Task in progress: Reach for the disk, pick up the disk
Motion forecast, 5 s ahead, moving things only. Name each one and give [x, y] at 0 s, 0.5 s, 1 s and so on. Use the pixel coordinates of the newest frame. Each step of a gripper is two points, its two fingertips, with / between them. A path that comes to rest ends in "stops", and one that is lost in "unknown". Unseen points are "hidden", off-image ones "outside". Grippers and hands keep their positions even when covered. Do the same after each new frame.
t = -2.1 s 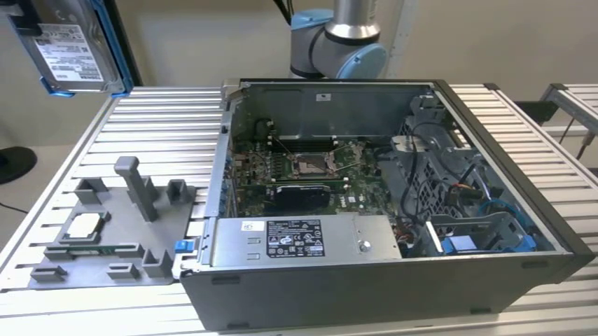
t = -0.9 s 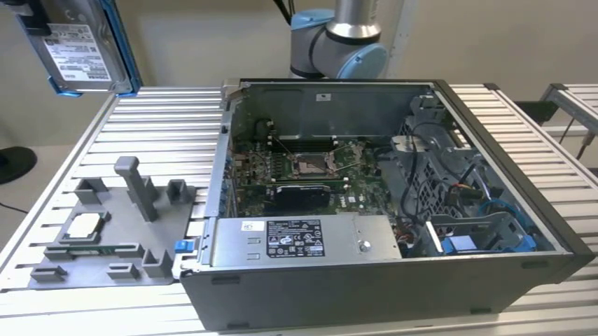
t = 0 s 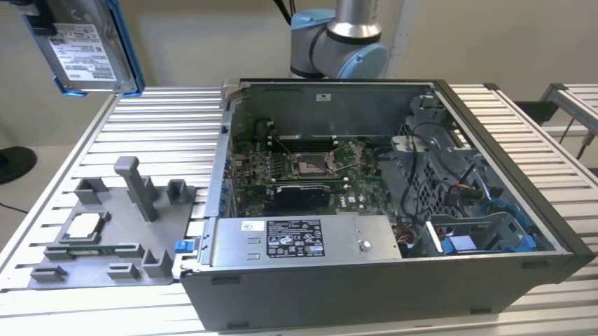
hard disk in blue caddy: [83, 41] [86, 41] [90, 41] [94, 41] [97, 41] [100, 41] [103, 41] [109, 41] [119, 41] [129, 40] [139, 40]
gripper: [60, 31]/[60, 31] [64, 31]/[64, 31] [68, 30]/[68, 30] [73, 30]/[73, 30] [77, 30]/[77, 30] [79, 30]/[79, 30] [83, 30]/[83, 30] [86, 30]/[86, 30] [93, 30]/[93, 30] [104, 30]/[104, 30] [122, 30]/[122, 30]

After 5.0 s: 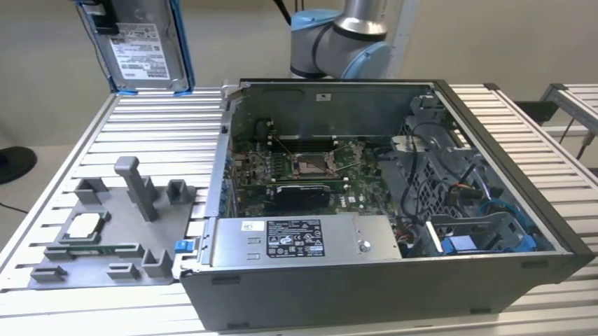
hard disk in blue caddy: [139, 40] [157, 40] [176, 40] [194, 40] [212, 40] [230, 40] [248, 40] [265, 39] [282, 39] [299, 39] [315, 39]
gripper: [122, 30]/[122, 30] [141, 30]/[141, 30] [160, 30]/[160, 30] [179, 30]/[179, 30] [198, 30]/[198, 30] [217, 30]/[217, 30] [235, 30]/[235, 30] [253, 31]/[253, 31] [270, 31]/[270, 31] [288, 31]/[288, 31] [304, 31]/[304, 31]

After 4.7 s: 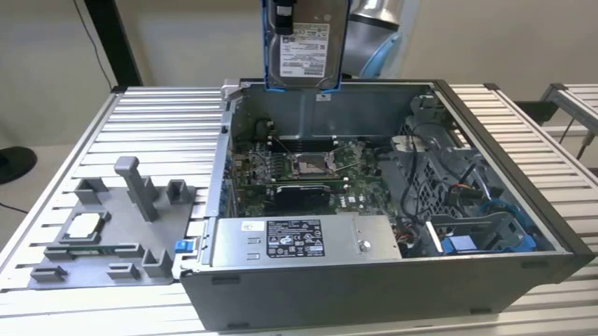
hard disk in blue caddy: [306, 39] [322, 39] [338, 39] [354, 39] [369, 38] [384, 38] [398, 38] [413, 38] [426, 38] [434, 38] [439, 38]
gripper: [294, 31]/[294, 31] [310, 31]/[310, 31] [326, 31]/[326, 31] [342, 31]/[342, 31] [356, 31]/[356, 31] [372, 31]/[372, 31] [386, 32]/[386, 32] [400, 32]/[400, 32] [413, 32]/[413, 32] [425, 32]/[425, 32] [426, 32]/[426, 32]

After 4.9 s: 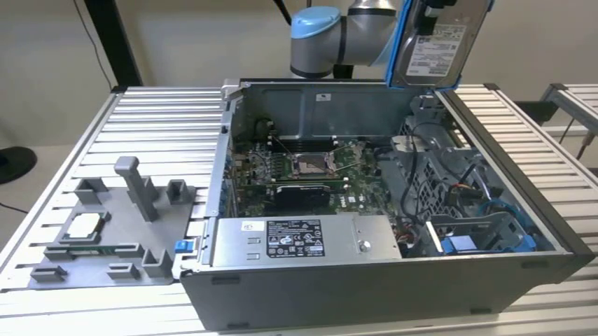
hard disk in blue caddy: [439, 38] [440, 39] [441, 40] [442, 40] [447, 43] [451, 47] [456, 51] [461, 55] [466, 58] [471, 62] [475, 66]
gripper: [426, 32]/[426, 32] [426, 32]/[426, 32] [426, 32]/[426, 32] [428, 34]/[428, 34] [432, 38]/[432, 38] [436, 42]/[436, 42] [440, 46]/[440, 46] [444, 50]/[444, 50] [449, 54]/[449, 54] [454, 59]/[454, 59] [458, 62]/[458, 62]

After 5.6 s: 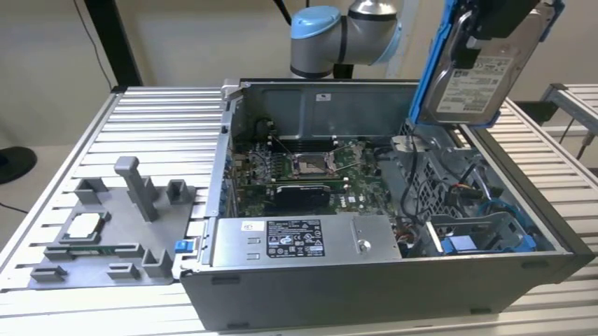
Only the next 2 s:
hard disk in blue caddy: [480, 70] [488, 76] [496, 83] [510, 95] [519, 103]
gripper: [463, 66]/[463, 66] [469, 72]/[469, 72] [476, 80]/[476, 80] [487, 91]/[487, 91] [501, 104]/[501, 104]

